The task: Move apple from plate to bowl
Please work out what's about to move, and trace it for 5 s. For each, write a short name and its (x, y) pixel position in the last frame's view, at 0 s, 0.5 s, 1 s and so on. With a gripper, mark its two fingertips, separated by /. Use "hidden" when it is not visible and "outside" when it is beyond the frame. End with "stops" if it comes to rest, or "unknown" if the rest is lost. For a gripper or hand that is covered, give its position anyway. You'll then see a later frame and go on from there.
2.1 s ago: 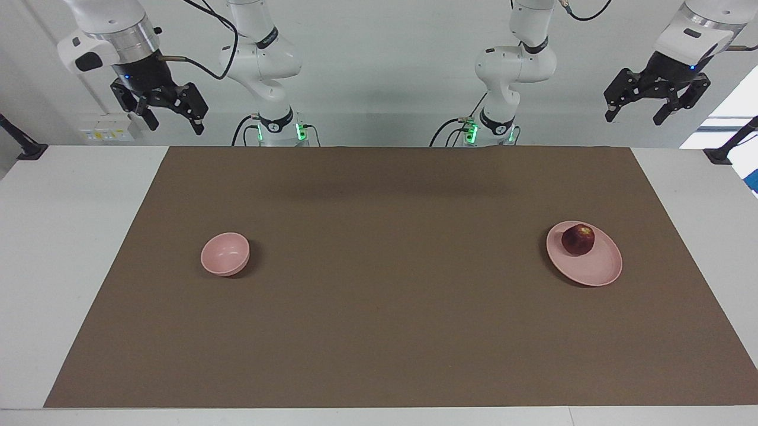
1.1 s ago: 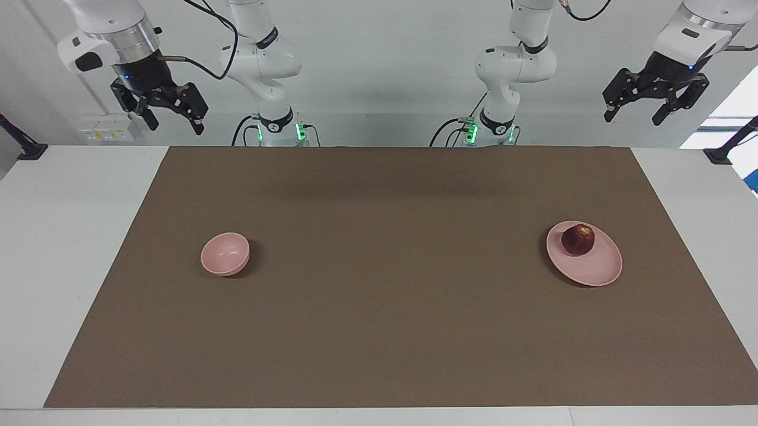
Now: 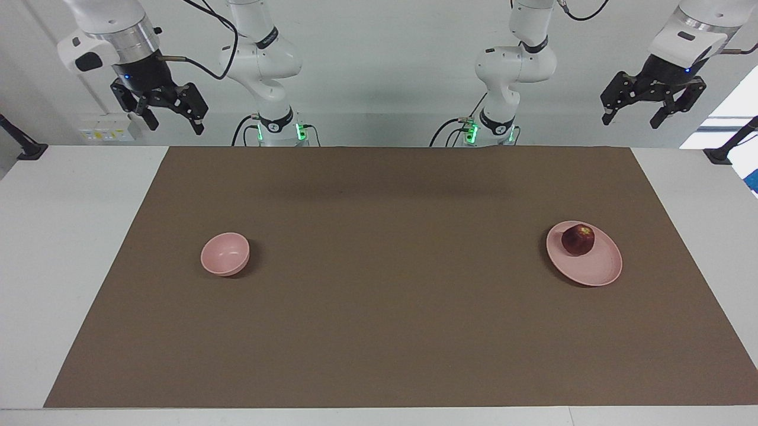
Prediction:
robot's left gripper: (608, 122)/(653, 124) (605, 122)/(649, 125) (604, 124)/(648, 127) (604, 125)/(648, 127) (604, 124)/(649, 127) (605, 126)/(649, 129) (607, 132)/(652, 135) (606, 132)/(652, 135) (607, 130)/(651, 133) (617, 140)/(660, 142) (591, 194)/(629, 195)

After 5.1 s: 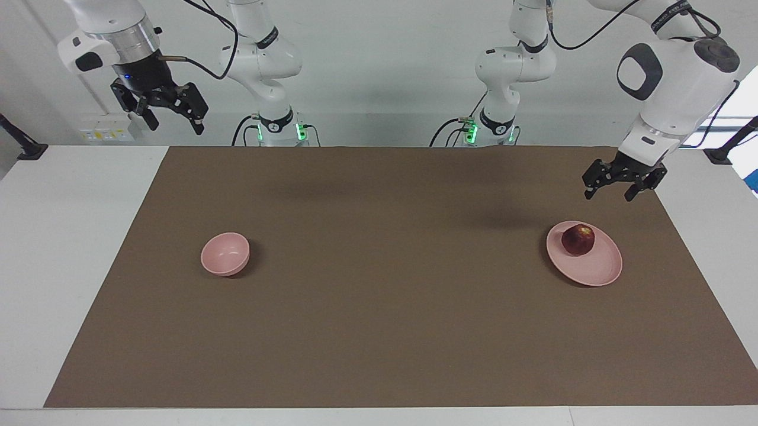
dark red apple: (578, 239) (578, 239) (578, 239) (578, 239) (580, 239) (586, 240) (543, 227) (475, 212) (407, 197) (376, 186) (361, 180)
robot's left gripper: (589, 197)/(627, 199) (582, 230)/(616, 231) (573, 240)/(605, 240) (574, 240)/(606, 239) (575, 241)/(595, 241) (583, 242)/(604, 242) (548, 224)/(571, 226) (451, 207)/(472, 212) (396, 190)/(416, 199) (371, 178)/(391, 189) (355, 168)/(375, 182)
robot's right gripper: (157, 127)/(199, 131) (157, 127)/(199, 131) (157, 127)/(199, 131) (157, 127)/(199, 131) (157, 127)/(199, 131) (154, 127)/(197, 132) (179, 148)/(219, 148) (241, 174)/(268, 181) (280, 193)/(289, 212) (321, 189)/(327, 214) (339, 183)/(344, 209)

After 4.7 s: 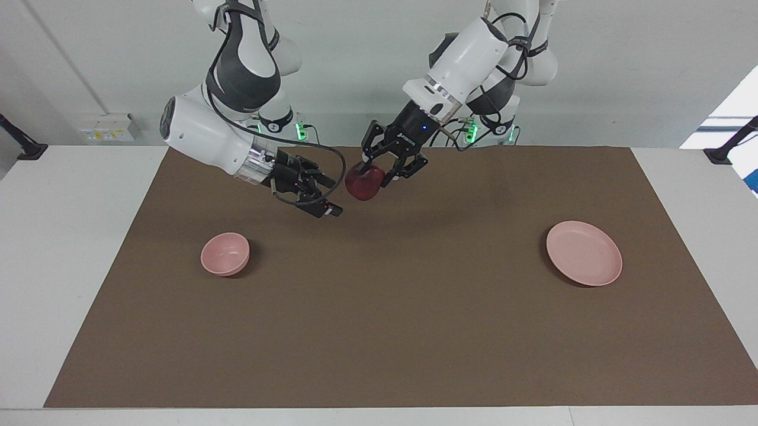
dark red apple: (364, 181) (359, 179) (359, 179) (360, 179) (360, 182) (352, 184) (316, 195) (253, 213) (220, 237) (220, 247) (221, 251)
robot's left gripper: (361, 172)/(381, 185) (355, 168)/(375, 181) (356, 169)/(376, 182) (355, 170)/(375, 183) (356, 171)/(376, 184) (353, 169)/(375, 183) (356, 165)/(387, 184) (416, 196)/(451, 206) (473, 192)/(514, 199) (560, 155)/(608, 159) (589, 105)/(636, 109)
robot's right gripper: (333, 186)/(340, 212) (340, 180)/(345, 207) (346, 174)/(352, 200) (357, 167)/(364, 193) (362, 168)/(369, 189) (358, 170)/(365, 190) (318, 184)/(326, 201) (247, 207)/(267, 215) (211, 233)/(237, 235) (210, 242)/(237, 244) (210, 245)/(237, 246)

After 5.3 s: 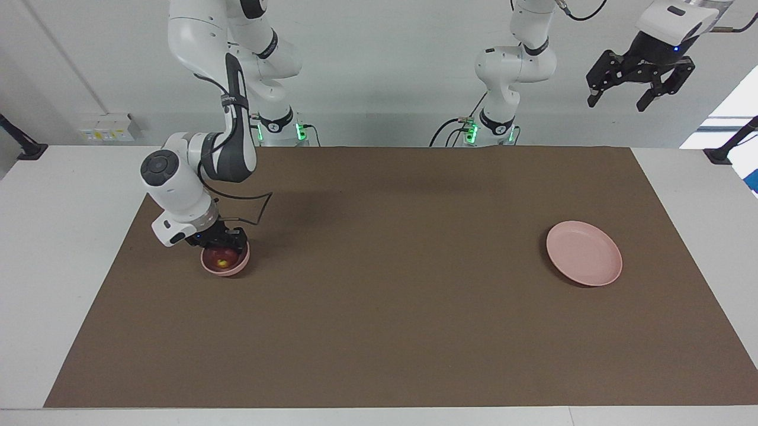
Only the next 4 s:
robot's right gripper: (212, 250)/(239, 251) (215, 251)/(241, 252) (213, 251)/(243, 252) (205, 251)/(239, 252) (189, 215)/(227, 218) (165, 153)/(206, 156) (159, 137)/(201, 140) stops

